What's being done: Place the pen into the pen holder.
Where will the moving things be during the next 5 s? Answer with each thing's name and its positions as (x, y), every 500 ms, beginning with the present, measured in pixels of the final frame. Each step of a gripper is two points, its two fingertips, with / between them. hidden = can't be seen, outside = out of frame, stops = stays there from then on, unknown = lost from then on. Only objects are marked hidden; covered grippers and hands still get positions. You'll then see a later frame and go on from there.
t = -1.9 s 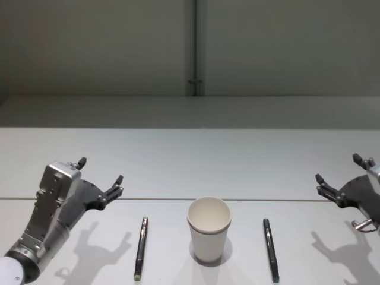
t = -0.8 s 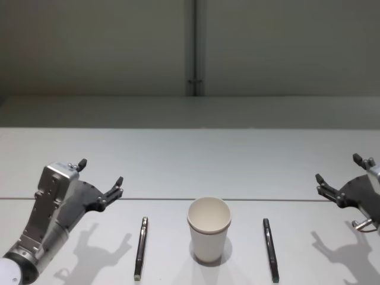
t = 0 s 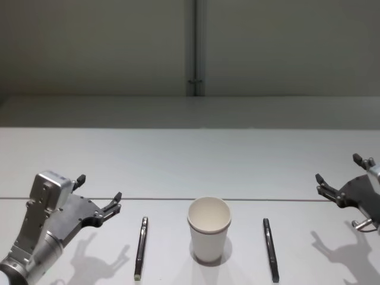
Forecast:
left gripper: (84, 176)/(121, 193) (97, 188)/(131, 205) (107, 202)/(139, 218) (111, 217)/(143, 231) (116, 222)/(146, 236) (122, 222)/(152, 235) (124, 226)/(154, 238) (126, 228)/(157, 240) (126, 232)/(157, 245) stops

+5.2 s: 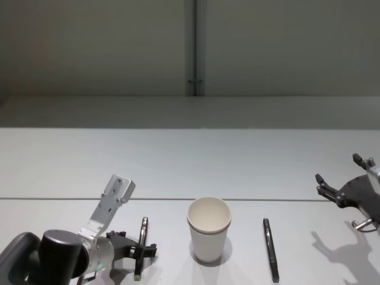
black pen with light green end: (141, 249) (141, 249) (140, 249) (138, 249) (134, 248) (126, 237) (124, 220) (128, 203) (151, 196) (175, 192) (207, 200)
left gripper: (125, 235)/(156, 248) (128, 235)/(152, 246) (131, 236)/(150, 245) (133, 237)/(148, 245) (135, 238)/(144, 244) (128, 228)/(136, 233) (126, 210)/(133, 215) (129, 194)/(136, 200) (150, 189)/(157, 197) (174, 187)/(181, 196) (207, 193)/(213, 205)

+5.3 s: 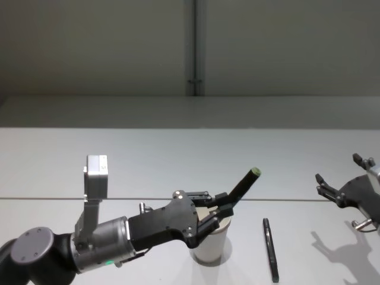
black pen with light green end: (226, 205) (248, 217) (260, 227) stops
left gripper: (226, 197)/(232, 210) (249, 210)/(255, 224) (260, 221)/(264, 236) stops
right gripper: (354, 155)/(317, 175) (354, 155)/(317, 175) (354, 155)/(317, 175) (353, 155)/(316, 175) (350, 156)/(314, 178) (339, 164)/(309, 189) (329, 172)/(304, 200) (319, 179)/(300, 211) (311, 186)/(299, 224) (303, 190)/(296, 230) (295, 193)/(292, 235)

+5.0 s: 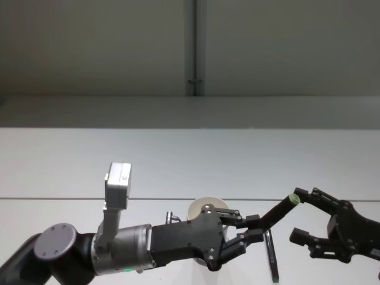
left gripper: (259, 220)/(263, 235) (259, 220)/(263, 235) (259, 220)/(263, 235) (259, 220)/(263, 235) (259, 220)/(263, 235) (259, 220)/(263, 235) (258, 218)/(262, 233) (258, 218)/(262, 233) (258, 218)/(262, 233) (260, 213)/(267, 245) (256, 205)/(268, 254)
right gripper: (295, 193)/(292, 235) (284, 193)/(281, 234) (273, 192)/(270, 233) (264, 193)/(261, 230) (263, 197)/(262, 225) (263, 201)/(263, 219) (264, 204)/(263, 218) stops

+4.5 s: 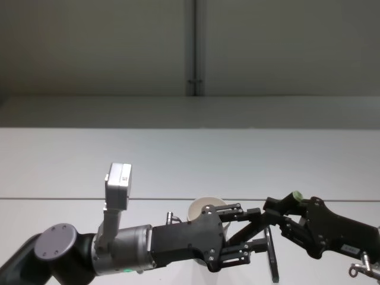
black pen with light green end: (263, 221) (262, 222) (262, 223) (264, 214) (266, 204) (267, 195) (250, 195) (236, 191) (230, 194) (223, 197) (217, 200)
left gripper: (260, 213)/(267, 245) (256, 205)/(268, 254) stops
right gripper: (265, 202)/(264, 216) (265, 203)/(264, 216) (265, 204)/(264, 217) (267, 195)/(266, 207) (270, 186)/(267, 197) (273, 177)/(269, 188) (255, 175)/(251, 185) (239, 172)/(234, 182) (232, 175)/(227, 185) (225, 178)/(220, 188) (218, 181)/(213, 191)

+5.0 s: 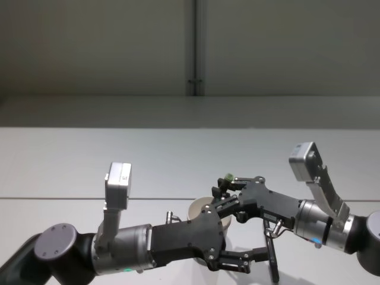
black pen with light green end: (217, 200) (216, 205) (216, 211) (215, 223) (212, 216) (202, 220) (208, 218) stops
left gripper: (256, 205)/(268, 254) (256, 205)/(268, 254) (256, 205)/(268, 254) (256, 205)/(268, 254) (256, 205)/(268, 254) (256, 205)/(268, 254) (256, 205)/(268, 254) (251, 202)/(264, 249) (243, 198)/(259, 242) (219, 189)/(240, 226) (192, 182)/(217, 212)
right gripper: (218, 181)/(213, 191) (218, 186)/(212, 195) (217, 188)/(211, 198) (219, 186)/(209, 200) (223, 180)/(206, 208) (230, 171)/(209, 200) (248, 158)/(225, 186) (266, 155)/(241, 181) (283, 154)/(255, 178) (312, 156)/(280, 178) (343, 156)/(307, 176)

